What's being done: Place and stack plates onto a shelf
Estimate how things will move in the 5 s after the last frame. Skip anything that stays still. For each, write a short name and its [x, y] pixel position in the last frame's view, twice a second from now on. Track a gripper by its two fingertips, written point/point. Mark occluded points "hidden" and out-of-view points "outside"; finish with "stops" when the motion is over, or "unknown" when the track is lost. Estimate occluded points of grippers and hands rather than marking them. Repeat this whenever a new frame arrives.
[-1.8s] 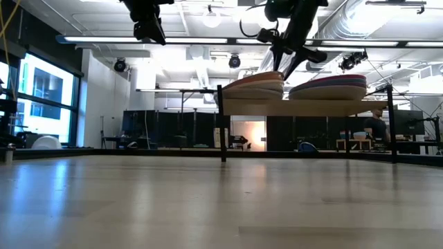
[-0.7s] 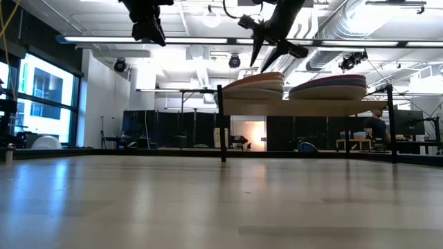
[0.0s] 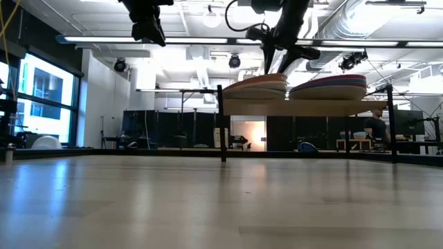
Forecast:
robot's left gripper: [165, 40]/[165, 45] [165, 40]/[165, 45] [164, 40]/[165, 45] [164, 40]/[165, 45] [161, 41]/[162, 44] [145, 20]/[147, 20] outside [104, 31]/[106, 25] [121, 73]/[122, 68] [123, 87]/[124, 84] [123, 90]/[124, 87]
robot's right gripper: [266, 78]/[275, 81] [276, 83]/[285, 84] [278, 85]/[286, 86] [276, 85]/[285, 87] [265, 63]/[272, 66] [262, 26]/[267, 31] [294, 18]/[297, 24] [321, 36]/[321, 43] [323, 60]/[321, 67] [327, 82]/[324, 88] [335, 99]/[331, 104]

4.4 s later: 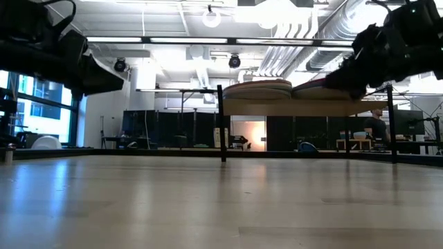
robot's left gripper: [122, 87]/[124, 84] [123, 90]/[124, 87] [123, 90]/[124, 87] [123, 90]/[124, 87] [123, 86]/[124, 83] [121, 73]/[119, 68] [120, 64]/[117, 59] stops
robot's right gripper: [325, 77]/[322, 83] [333, 98]/[329, 103] [331, 104]/[329, 109] [330, 104]/[329, 109] [332, 94]/[330, 100] [353, 48]/[345, 57] [359, 44]/[350, 53] stops

